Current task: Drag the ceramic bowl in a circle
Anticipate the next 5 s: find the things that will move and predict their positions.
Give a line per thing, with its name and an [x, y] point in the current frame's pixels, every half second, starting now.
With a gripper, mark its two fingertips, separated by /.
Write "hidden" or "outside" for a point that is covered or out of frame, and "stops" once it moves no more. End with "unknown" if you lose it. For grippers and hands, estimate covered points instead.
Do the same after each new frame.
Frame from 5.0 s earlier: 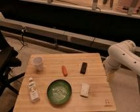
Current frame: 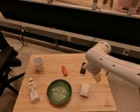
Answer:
robot's right gripper: [96, 82]/[84, 69] [94, 82]/[80, 71] [92, 82]/[76, 73] [89, 83]/[73, 76] [86, 85]/[69, 80] [84, 87]/[67, 83] [82, 88]/[65, 86] [80, 90]/[64, 87] [79, 91]/[63, 88] [78, 91]/[62, 89] [78, 90]/[62, 87]

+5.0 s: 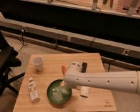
robot's right gripper: [78, 90]/[62, 87] [77, 91]/[61, 89] [76, 90]/[61, 88] [76, 91]/[61, 88] [76, 91]/[61, 88] [76, 91]/[61, 88] [76, 91]/[61, 88] [76, 91]/[61, 88] [76, 91]/[62, 88] [75, 91]/[63, 88] [72, 90]/[65, 88]

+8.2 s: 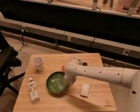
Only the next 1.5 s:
green ceramic bowl: [58, 83] [60, 85] [64, 89] [60, 93]
robot's right gripper: [69, 86]/[67, 86] [73, 87]/[71, 86] [76, 94]/[74, 93] [73, 99]/[71, 98]

